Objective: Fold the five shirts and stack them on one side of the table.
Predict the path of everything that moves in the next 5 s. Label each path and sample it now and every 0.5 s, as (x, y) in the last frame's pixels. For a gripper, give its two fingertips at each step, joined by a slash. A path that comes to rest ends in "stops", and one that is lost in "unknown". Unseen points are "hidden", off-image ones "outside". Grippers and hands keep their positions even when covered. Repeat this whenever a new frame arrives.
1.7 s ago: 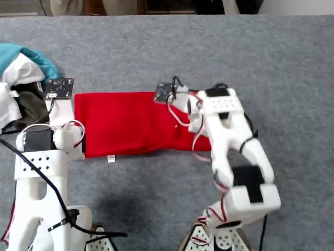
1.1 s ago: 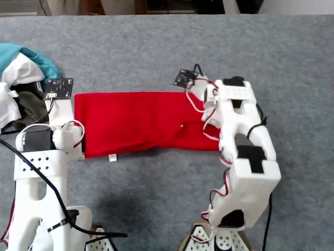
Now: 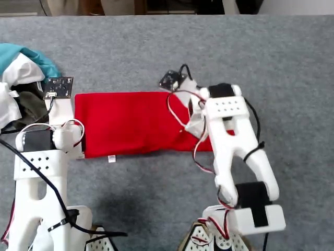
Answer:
red shirt: (155, 123) (155, 123) (155, 123) (155, 123) (155, 123) (155, 123) (155, 123) (154, 123) (161, 122) (176, 120) (191, 119)
left gripper: (75, 147)/(79, 147) (70, 141)/(79, 139) (66, 134)/(78, 132) (64, 130)/(79, 128) (64, 128)/(80, 128) (66, 127)/(84, 128) (70, 128)/(88, 129) (78, 126)/(86, 127) (100, 114)/(104, 114) (154, 112)/(158, 113) (206, 113)/(210, 114)
right gripper: (202, 135)/(206, 133) (203, 129)/(207, 127) (203, 124)/(207, 121) (217, 131)/(221, 129) (240, 147)/(244, 146) (244, 151)/(248, 150) (243, 151)/(247, 150) (244, 150)/(248, 149) (266, 127)/(270, 129) (293, 129)/(297, 132) (315, 137)/(318, 140)

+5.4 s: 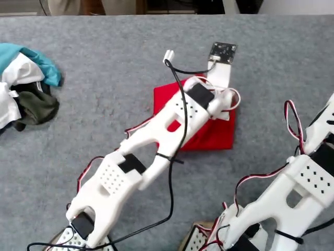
red shirt: (194, 116) (197, 119) (197, 121) stops
left gripper: (217, 111)/(221, 112) (207, 105)/(219, 106) (176, 102)/(184, 102) (162, 101)/(167, 101) (162, 102)/(166, 101) (161, 102)/(166, 101) (161, 102)/(166, 101) (161, 102)/(166, 101) (161, 102)/(165, 102) (158, 100)/(163, 100) (158, 99)/(162, 100)
right gripper: (315, 137)/(318, 140) (305, 130)/(309, 133) (247, 124)/(251, 124) (214, 117)/(218, 115) (209, 115)/(213, 113) (230, 126)/(234, 125) (255, 140)/(259, 140) (240, 145)/(244, 144) (231, 142)/(235, 141) (243, 112)/(247, 111) (237, 97)/(241, 95)

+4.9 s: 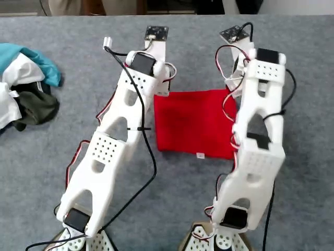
left gripper: (156, 93)/(160, 94) (166, 122)/(170, 123) (157, 144)/(161, 146) (156, 149)/(160, 151) (151, 150)/(156, 152) (142, 152)/(147, 154) (132, 154)/(136, 155) (121, 155)/(126, 157) (119, 157)/(124, 158) stops
right gripper: (237, 97)/(241, 96) (236, 94)/(240, 93) (233, 91)/(237, 90) (230, 96)/(234, 94) (255, 88)/(260, 88) (271, 86)/(278, 88) (244, 108)/(257, 112) (217, 129)/(235, 136) (209, 131)/(229, 139) (207, 127)/(226, 137) (208, 131)/(224, 140)

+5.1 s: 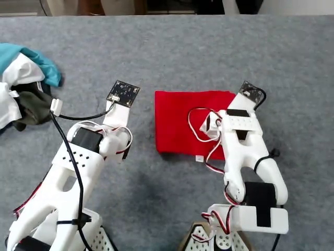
red shirt: (197, 124) (197, 124) (197, 123) (209, 109) (225, 99) (247, 94) (252, 95) stops
left gripper: (119, 158)/(124, 159) (118, 160)/(123, 162) (118, 161)/(123, 163) (118, 161)/(123, 163) (118, 161)/(123, 163) (118, 161)/(123, 163) (118, 161)/(123, 163) (112, 154)/(117, 155) (81, 135)/(87, 135) (22, 124)/(35, 118) (4, 112)/(13, 108)
right gripper: (208, 132)/(223, 141) (215, 133)/(220, 135) (218, 132)/(221, 134) (229, 114)/(233, 116) (246, 100)/(251, 102) (270, 93)/(275, 95) (276, 89)/(287, 94) (273, 92)/(286, 98) (266, 102)/(281, 107) (258, 89)/(273, 92) (257, 82)/(271, 85)

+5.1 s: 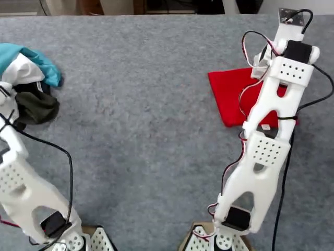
teal printed shirt: (28, 64) (28, 63) (28, 62) (27, 61) (32, 61) (50, 61) (67, 61) (82, 99) (89, 114) (98, 121) (114, 132)
white shirt: (13, 88) (16, 94) (18, 100) (19, 101) (19, 101) hidden hidden (19, 101) stops
left gripper: (3, 110)/(10, 106) (13, 96)/(20, 93) (23, 81)/(29, 80) (11, 85)/(16, 83) (10, 84)/(14, 82) (31, 70)/(37, 69) (52, 56)/(61, 56) (114, 115)/(131, 124) (84, 133)/(109, 134) (47, 118)/(70, 110) (49, 116)/(70, 109)
right gripper: (257, 81)/(271, 84) (255, 81)/(269, 84) (253, 80)/(268, 83) (243, 83)/(258, 85) (236, 86)/(250, 87) (235, 86)/(250, 87) (235, 86)/(249, 87) (231, 85)/(245, 86) (178, 93)/(191, 91) (159, 116)/(169, 111) (182, 143)/(190, 140)

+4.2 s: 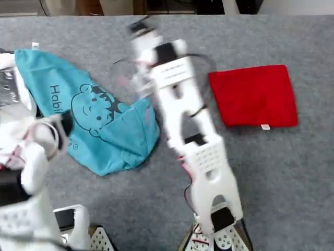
teal printed shirt: (89, 114) (105, 125) (121, 136) (137, 147) (142, 150) stops
left gripper: (46, 119)/(70, 111) (48, 117)/(70, 110) (50, 116)/(70, 108) (52, 114)/(69, 107) (85, 93)/(103, 86) (83, 85)/(97, 75) (83, 88)/(93, 82) (86, 88)/(92, 85) (86, 92)/(91, 89) (86, 90)/(95, 84) (88, 92)/(97, 85)
right gripper: (145, 99)/(157, 95) (168, 127)/(178, 123) (191, 154)/(198, 151) (214, 181)/(219, 179) (220, 180)/(227, 178) (229, 179)/(238, 175) (235, 177)/(244, 173) stops

